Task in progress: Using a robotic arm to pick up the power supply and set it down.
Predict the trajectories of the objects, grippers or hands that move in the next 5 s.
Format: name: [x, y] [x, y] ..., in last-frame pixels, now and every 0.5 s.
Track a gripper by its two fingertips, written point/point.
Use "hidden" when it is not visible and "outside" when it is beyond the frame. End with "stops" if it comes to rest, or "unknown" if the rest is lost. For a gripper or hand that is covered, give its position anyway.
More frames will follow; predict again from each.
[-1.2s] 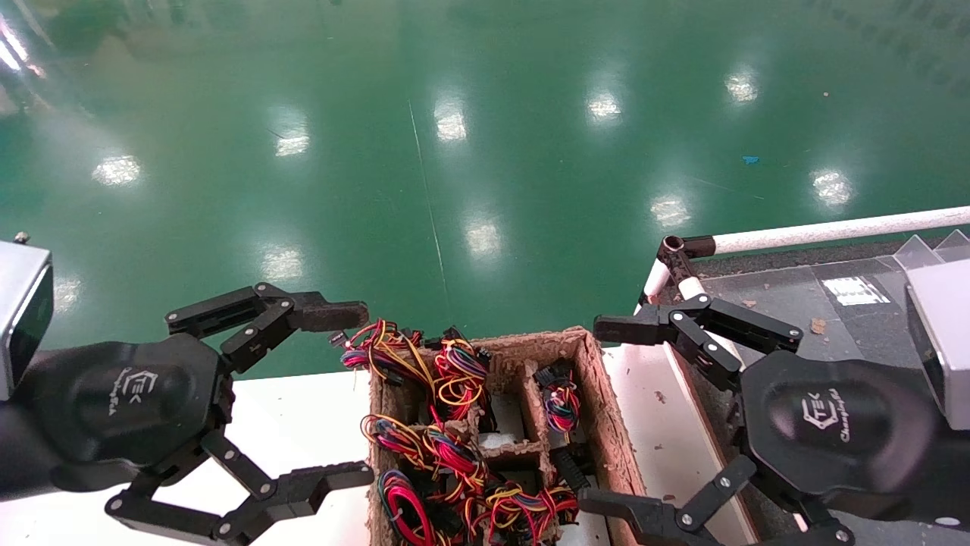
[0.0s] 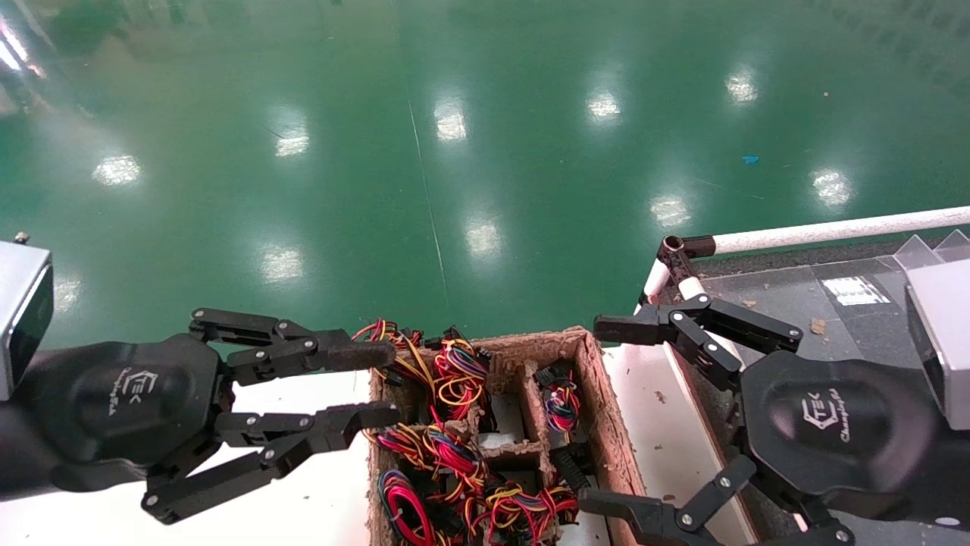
grey power supply with coloured cables: [564, 529] [564, 529] [564, 529] [564, 529] [564, 529] [564, 529] [564, 529] [564, 529] [564, 529] [564, 501] [581, 431]
robot's left gripper: [392, 423]/[392, 347] [398, 394]/[398, 371] [399, 388]/[398, 377] [396, 408]/[396, 359] [384, 445]/[384, 332] [369, 470]/[372, 316] stops
robot's right gripper: [585, 498]/[593, 360] [585, 498]/[593, 360] [585, 495]/[594, 364] [591, 532]/[597, 423] outside/[589, 448] outside/[560, 462] outside/[546, 488] [552, 540]/[543, 494] [548, 523]/[545, 507] [545, 483]/[544, 471] [568, 386]/[568, 373]

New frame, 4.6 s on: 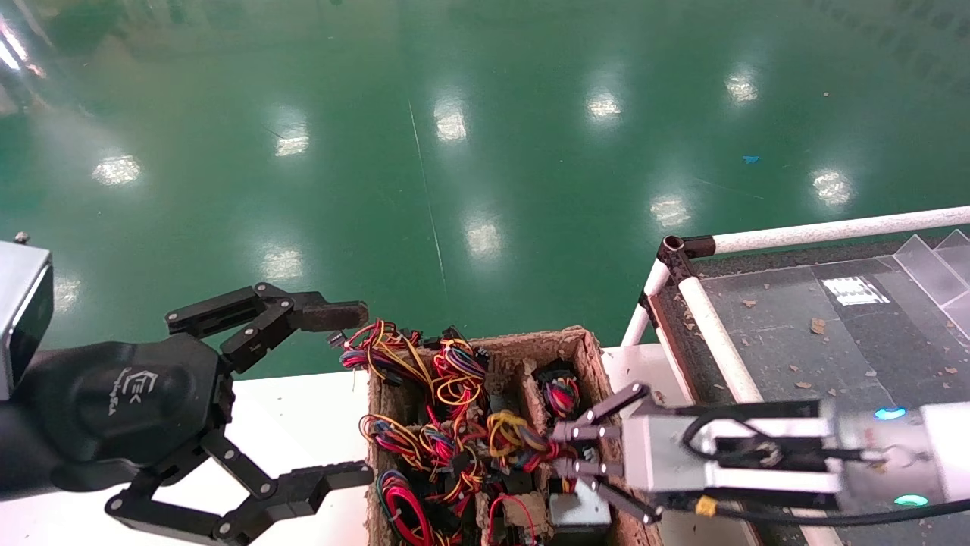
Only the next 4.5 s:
grey power supply with coloured cables: [564, 494] [585, 416] [689, 351] [792, 287] [810, 290] [771, 285] [743, 257] [732, 248] [727, 260] [726, 262]
robot's right gripper: [545, 468]/[545, 455] [581, 356]/[583, 343] [698, 186]/[703, 172] [833, 155]/[840, 142] [843, 232]/[849, 221] [777, 225]/[782, 216] [737, 192]/[741, 184] [727, 184]/[731, 175] [721, 211]/[727, 197] [712, 210]/[730, 176]

